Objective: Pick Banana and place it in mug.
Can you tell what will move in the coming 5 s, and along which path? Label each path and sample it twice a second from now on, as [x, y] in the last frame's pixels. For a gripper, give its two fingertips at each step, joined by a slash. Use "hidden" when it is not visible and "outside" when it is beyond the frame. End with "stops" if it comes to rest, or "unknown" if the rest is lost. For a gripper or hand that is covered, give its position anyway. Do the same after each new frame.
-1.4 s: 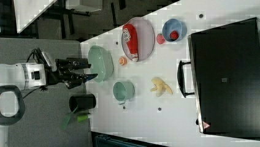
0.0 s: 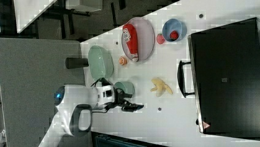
peeled yellow toy banana: [161, 87] [161, 87] [161, 87] [156, 88] [151, 90] [117, 90] [94, 90] [103, 91] [113, 91] [119, 92] [121, 91]
black two-finger gripper: [132, 96]/[144, 106] [151, 90]/[157, 92] [162, 89]/[167, 89] [158, 91]/[163, 91] [151, 93]/[155, 93] [118, 94]/[121, 95] [95, 95]/[98, 96] [103, 94]/[106, 96] [111, 94]/[115, 96] [113, 91]/[120, 97] [98, 84]/[107, 93]

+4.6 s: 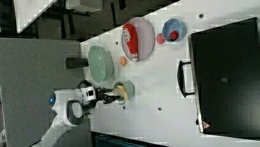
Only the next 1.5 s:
black two-finger gripper: [113, 90]/[121, 97] [96, 83]/[105, 92] [81, 76]/[91, 89] [83, 78]/[93, 97]

